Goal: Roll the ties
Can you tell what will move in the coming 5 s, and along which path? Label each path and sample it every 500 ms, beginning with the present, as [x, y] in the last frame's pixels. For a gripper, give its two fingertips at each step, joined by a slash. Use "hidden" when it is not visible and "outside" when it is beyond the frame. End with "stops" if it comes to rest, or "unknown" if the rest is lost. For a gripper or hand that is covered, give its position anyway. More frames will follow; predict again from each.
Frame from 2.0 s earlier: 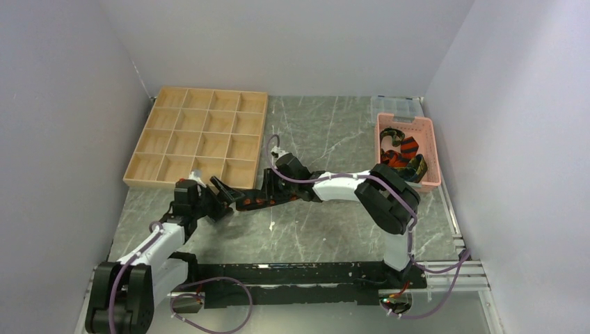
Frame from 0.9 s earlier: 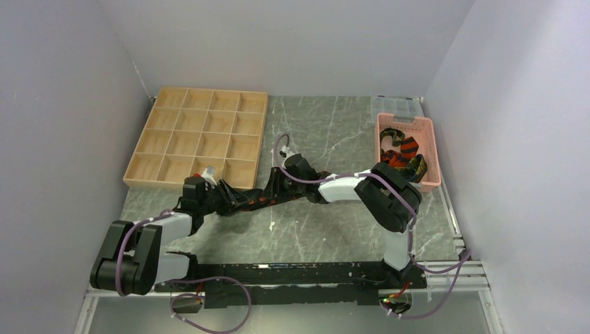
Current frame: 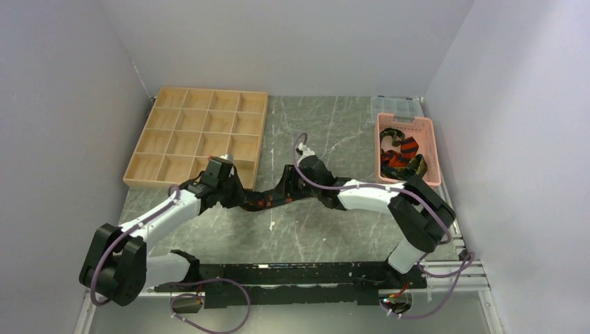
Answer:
dark tie with orange flowers: [273, 198] [274, 197] [280, 196] stops
robot's left gripper: [245, 201]/[248, 200] [240, 198]/[244, 198] [248, 199]/[252, 199] [261, 199]/[265, 200] [264, 200]/[279, 202] [259, 197]/[281, 198] [229, 207]/[249, 199] [241, 206]/[257, 197] [246, 208]/[260, 200] [255, 205]/[265, 200] [260, 203]/[265, 200]
robot's right gripper: [275, 190]/[285, 190] [293, 197]/[304, 197] [311, 201]/[321, 202] [318, 205]/[329, 206] [318, 205]/[329, 207] [308, 208]/[320, 208] [276, 192]/[288, 191] stops

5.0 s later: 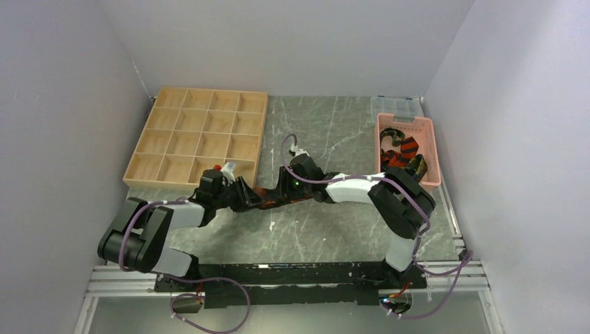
dark tie with orange flowers: [283, 197] [275, 196] [258, 201] [252, 205] [256, 204] stops
robot's left gripper: [260, 203]/[265, 200] [255, 203]/[256, 202] [229, 210]/[231, 209] [226, 211]/[229, 210] [234, 210]/[236, 210] [237, 208]/[254, 209] [244, 205]/[263, 205] [230, 208]/[255, 203] [224, 208]/[245, 198] [218, 215]/[235, 202] [219, 215]/[233, 200]
robot's right gripper: [275, 193]/[286, 193] [279, 193]/[291, 193] [295, 201]/[306, 201] [296, 203]/[308, 203] [301, 205]/[312, 205] [302, 206]/[314, 207] [301, 205]/[313, 206] [296, 207]/[307, 207] [275, 198]/[286, 198] [258, 201]/[269, 201] [248, 203]/[259, 203]

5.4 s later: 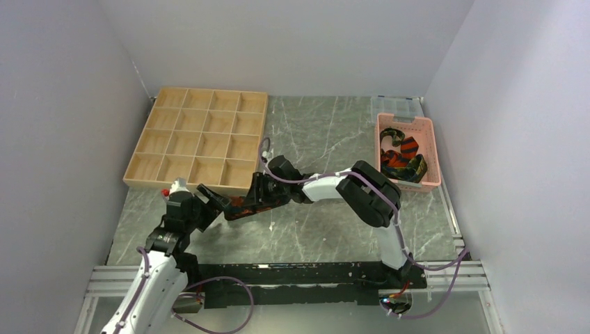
robot's left gripper: [215, 215]/[229, 200] [212, 224]/[226, 208] [207, 224]/[222, 208] [212, 218]/[226, 208] [214, 216]/[226, 207] [213, 214]/[223, 206] [222, 207]/[222, 207] [220, 208]/[221, 208] [218, 204]/[219, 204] [222, 205]/[223, 205] [232, 201]/[233, 201]
robot's right gripper: [243, 205]/[250, 206] [236, 206]/[240, 206] [235, 207]/[239, 208] [235, 206]/[239, 207] [235, 206]/[239, 206] [236, 206]/[240, 206] [236, 205]/[240, 206] [240, 200]/[250, 200] [260, 202]/[270, 202] [278, 206]/[288, 205] [282, 203]/[291, 204]

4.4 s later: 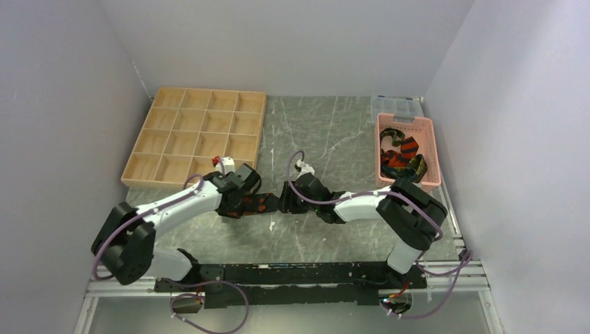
robot's left gripper: [221, 205]/[222, 204] [230, 202]/[231, 202] [231, 203]/[232, 203] [228, 205]/[228, 205] [224, 208]/[225, 208] [223, 209]/[224, 209] [222, 209]/[223, 209] [221, 209]/[222, 209] [225, 206]/[226, 206] [232, 201]/[233, 200] [240, 198]/[241, 198]
robot's right gripper: [276, 206]/[286, 205] [282, 204]/[291, 204] [282, 208]/[285, 208] [257, 205]/[259, 205] [241, 208]/[246, 210] [236, 206]/[239, 207] [233, 204]/[236, 205] [229, 202]/[232, 203] [242, 195]/[248, 197] [246, 196]/[248, 197] [261, 200]/[265, 202]

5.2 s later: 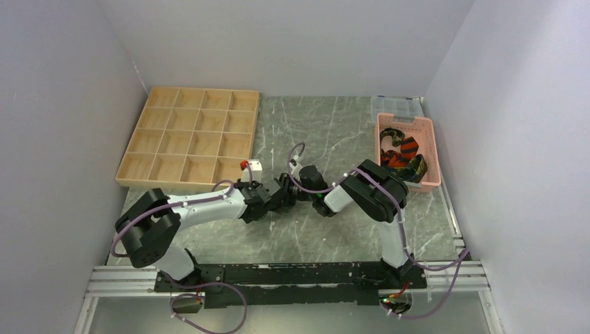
robot's left gripper: [241, 199]/[244, 198] [247, 199]/[257, 199] [248, 199]/[262, 198] [226, 203]/[248, 198] [214, 209]/[231, 196] [225, 203]/[238, 193] [228, 205]/[238, 197] [228, 204]/[239, 196] [222, 206]/[238, 195] [228, 200]/[242, 188] [234, 204]/[247, 194]
robot's right gripper: [262, 200]/[266, 201] [267, 197]/[271, 199] [271, 196]/[276, 198] [270, 197]/[276, 197] [257, 194]/[264, 193] [250, 188]/[258, 187] [252, 192]/[260, 191] [255, 197]/[263, 196] stops

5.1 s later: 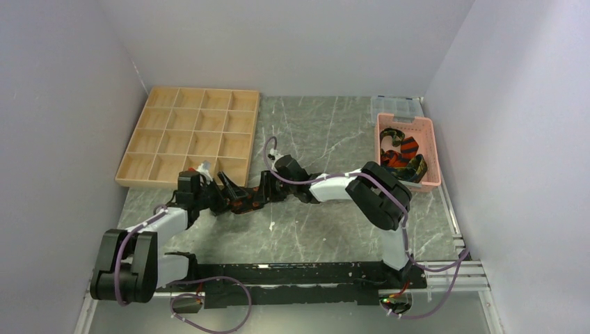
robot's left gripper: [235, 204]/[248, 194] [241, 202]/[250, 193] [243, 201]/[246, 198] [239, 206]/[248, 197] [230, 213]/[243, 200] [223, 221]/[238, 206] [222, 218]/[237, 204] [220, 218]/[234, 203] [221, 218]/[235, 203] [224, 206]/[237, 191] [230, 208]/[242, 193]
robot's right gripper: [255, 200]/[262, 199] [255, 199]/[262, 198] [255, 198]/[263, 198] [255, 198]/[262, 198] [255, 198]/[262, 198] [258, 198]/[269, 197] [265, 215]/[267, 214] [257, 213]/[258, 213] [252, 207]/[253, 206] [267, 203]/[271, 202] [254, 190]/[259, 189]

